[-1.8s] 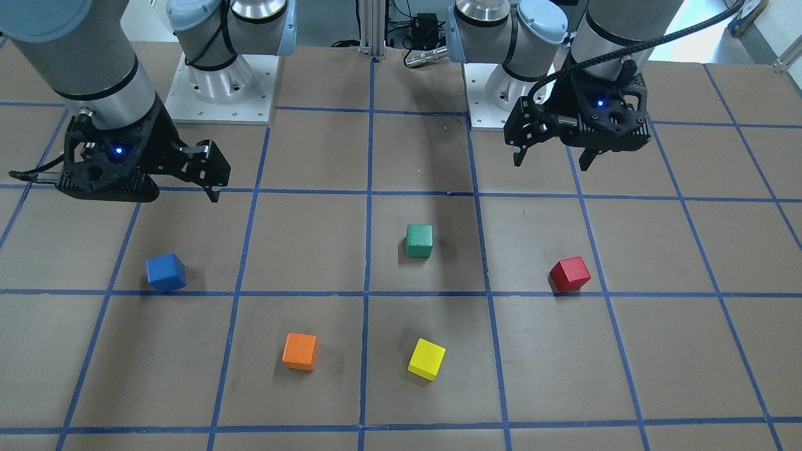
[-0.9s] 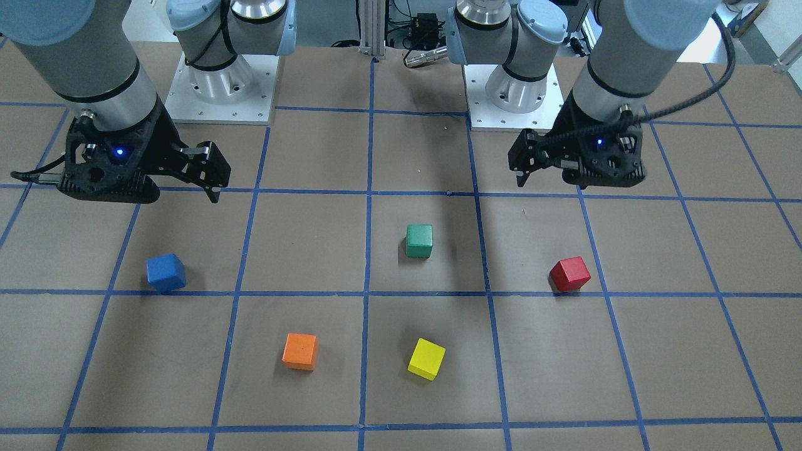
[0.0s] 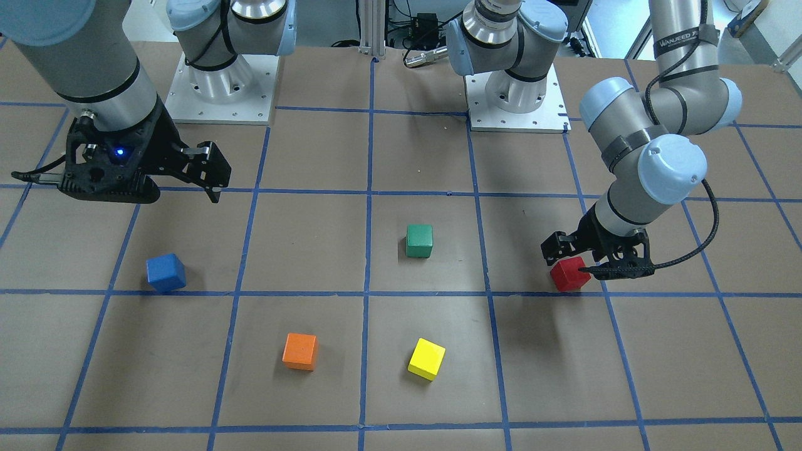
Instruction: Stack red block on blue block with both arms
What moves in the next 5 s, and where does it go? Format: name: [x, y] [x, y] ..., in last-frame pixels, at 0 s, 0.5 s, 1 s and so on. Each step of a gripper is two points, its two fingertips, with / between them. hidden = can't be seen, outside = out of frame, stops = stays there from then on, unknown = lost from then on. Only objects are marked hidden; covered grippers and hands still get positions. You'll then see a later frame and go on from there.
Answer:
red block: [570, 273] [558, 274] [545, 276] [531, 277] [432, 279] [388, 286] [373, 296] [365, 301] stops
robot's left gripper: [592, 258]/[549, 261] [592, 268]/[552, 272] [584, 276]/[559, 279] [544, 277]/[517, 276] [441, 289]/[413, 286] [383, 302]/[355, 299] [384, 304]/[349, 300] [433, 287]/[383, 278] [534, 230]/[478, 220] [574, 181]/[513, 174] [577, 178]/[516, 171]
robot's right gripper: [216, 198]/[152, 195] [216, 198]/[152, 195] [216, 198]/[152, 195] [216, 198]/[152, 195] [217, 198]/[152, 195] [213, 201]/[149, 198] [210, 203]/[146, 199] [210, 202]/[146, 199] [216, 206]/[152, 203] [278, 246]/[217, 246] [338, 273]/[282, 276]

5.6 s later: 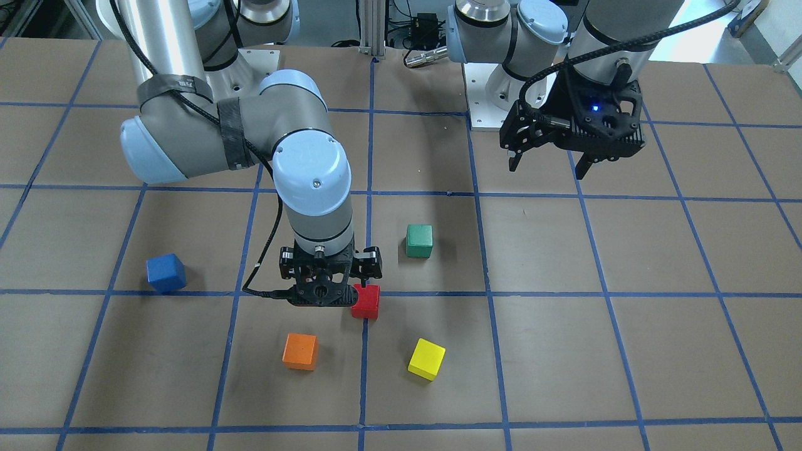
red block: [365, 301] [365, 301] [365, 301] [365, 301] [356, 294] [325, 286] [260, 273] [195, 261] [153, 255] [149, 260] [151, 264]
robot's right gripper: [364, 282]/[313, 282] [383, 294]/[335, 296] [389, 299]/[343, 301] [388, 301]/[345, 303] [377, 302]/[350, 303] [346, 283]/[316, 283] [257, 259]/[225, 260] [197, 243]/[166, 249] [167, 253]/[136, 261] [167, 257]/[137, 266] [169, 262]/[138, 270]

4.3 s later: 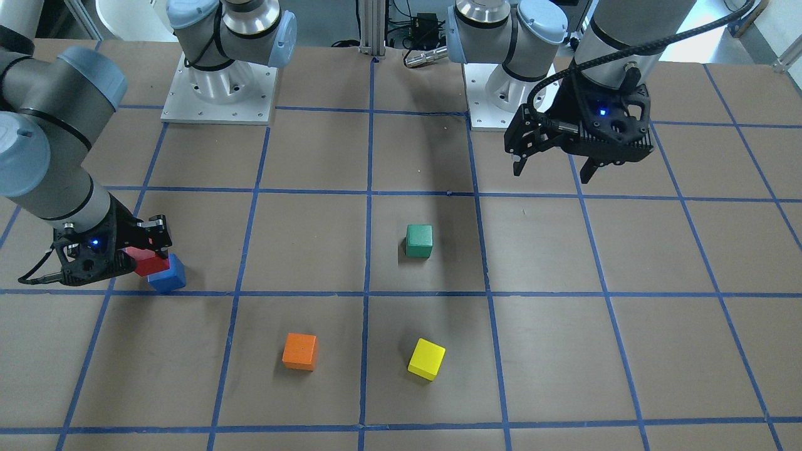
robot's right gripper: [166, 256]/[136, 264] [168, 261]/[138, 269] [168, 264]/[138, 272] [168, 264]/[138, 272] [170, 263]/[138, 271] [175, 258]/[124, 271] [156, 235]/[100, 244] [189, 206]/[129, 209] [221, 194]/[159, 195] [220, 185]/[159, 182] [220, 185]/[159, 182]

